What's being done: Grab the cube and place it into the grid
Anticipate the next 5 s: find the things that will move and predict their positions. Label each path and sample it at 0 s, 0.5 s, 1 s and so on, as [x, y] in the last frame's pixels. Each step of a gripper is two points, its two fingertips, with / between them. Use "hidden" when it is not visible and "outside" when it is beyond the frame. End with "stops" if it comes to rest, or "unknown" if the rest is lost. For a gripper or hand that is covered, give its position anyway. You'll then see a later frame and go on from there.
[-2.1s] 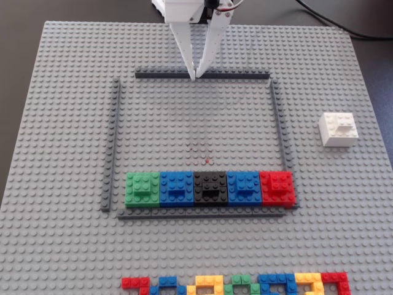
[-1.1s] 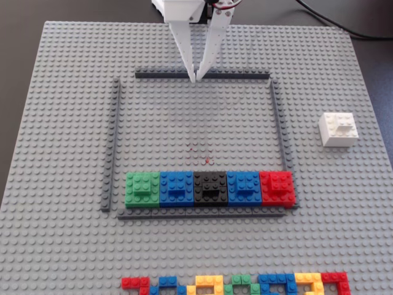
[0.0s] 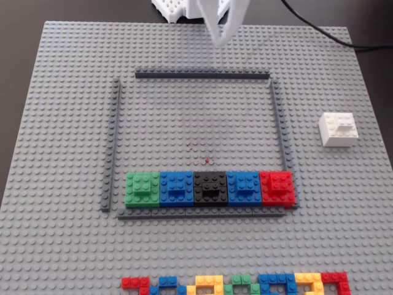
white lego cube: [338, 129] [338, 129] [338, 129] [338, 129] [338, 129] [338, 129] [338, 129] [338, 129] [340, 130] [339, 111] [338, 92]
white robot gripper: [217, 47]/[223, 44] [263, 17]/[268, 15] [341, 31]/[346, 28] [357, 88]/[364, 85] [346, 108]/[388, 97] [332, 121]/[392, 112] [334, 124]/[392, 116] [335, 124]/[367, 122] [336, 125]/[356, 122] [334, 103]/[356, 99] [332, 81]/[356, 76]

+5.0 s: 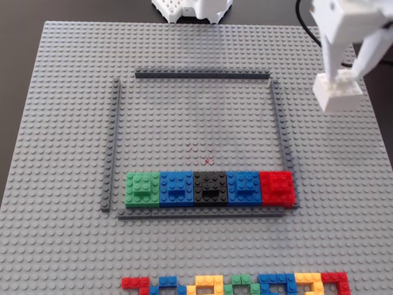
white lego cube: [338, 92] [283, 93] [271, 120] [270, 140] [270, 153] [272, 156] [271, 158] [268, 159] [265, 159] [266, 160] [269, 161]
white robot gripper: [332, 81]/[356, 76] [274, 81]/[299, 78] [262, 110]/[286, 107] [262, 131]/[285, 128] [262, 145]/[285, 143] [264, 149]/[286, 147] [263, 152]/[285, 150] [259, 153]/[282, 151] [256, 155]/[279, 152] [257, 156]/[280, 154] [261, 156]/[284, 155]

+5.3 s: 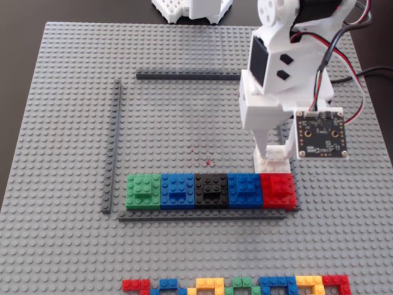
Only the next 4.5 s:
white robot gripper: [263, 157]/[286, 155] [265, 157]/[287, 155] [265, 157]/[303, 154] [271, 133]/[315, 132] [242, 91]/[265, 90] [219, 62]/[225, 60] [201, 72]/[207, 69] [192, 86]/[197, 84] stops

